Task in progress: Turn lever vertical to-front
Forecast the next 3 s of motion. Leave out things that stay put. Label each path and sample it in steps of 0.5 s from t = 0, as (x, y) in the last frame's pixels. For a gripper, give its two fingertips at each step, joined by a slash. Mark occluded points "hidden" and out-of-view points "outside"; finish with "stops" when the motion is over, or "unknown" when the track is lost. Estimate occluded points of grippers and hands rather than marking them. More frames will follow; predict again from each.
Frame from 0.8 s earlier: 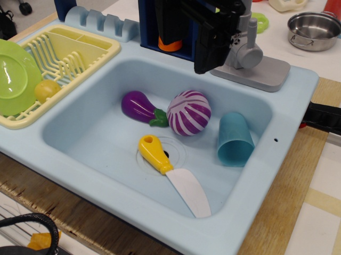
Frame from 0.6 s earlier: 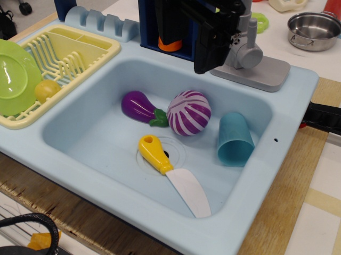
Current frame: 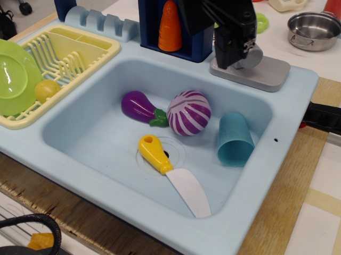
gray faucet lever: (250, 49) (250, 49) (250, 49) (250, 49) (250, 49) (247, 51) (244, 56)
black robot gripper: (194, 33)/(223, 67) (214, 23)/(244, 59) (231, 28)/(259, 63) (242, 32)/(259, 53) (245, 34)/(253, 43) (237, 39)/(246, 48) (218, 56)/(226, 65)

